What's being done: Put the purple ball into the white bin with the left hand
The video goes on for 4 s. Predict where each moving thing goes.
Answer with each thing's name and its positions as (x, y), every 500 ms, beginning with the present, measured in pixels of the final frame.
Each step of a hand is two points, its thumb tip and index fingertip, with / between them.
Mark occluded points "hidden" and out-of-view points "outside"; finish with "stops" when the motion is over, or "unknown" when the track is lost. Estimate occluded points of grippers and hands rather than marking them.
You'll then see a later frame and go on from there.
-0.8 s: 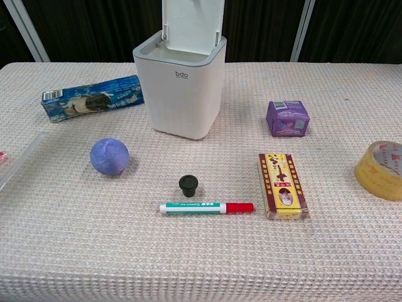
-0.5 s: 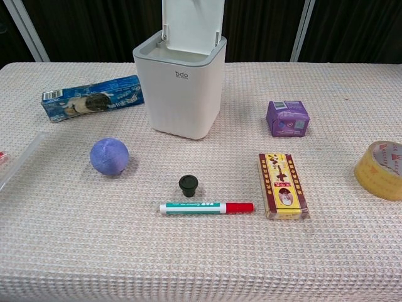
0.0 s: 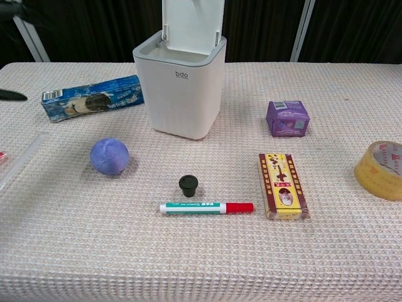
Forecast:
purple ball: (109, 156) (109, 156) (109, 156) (109, 154) (77, 104) (71, 34) (143, 7) hidden hidden
left robot hand: (26, 98)/(53, 26) (72, 156)/(112, 101) (95, 179)/(134, 138) (103, 176)/(131, 145) (78, 128)/(100, 95) (75, 58)/(94, 26) (144, 29)/(164, 1) (160, 51)/(184, 1) (66, 70)/(85, 0)

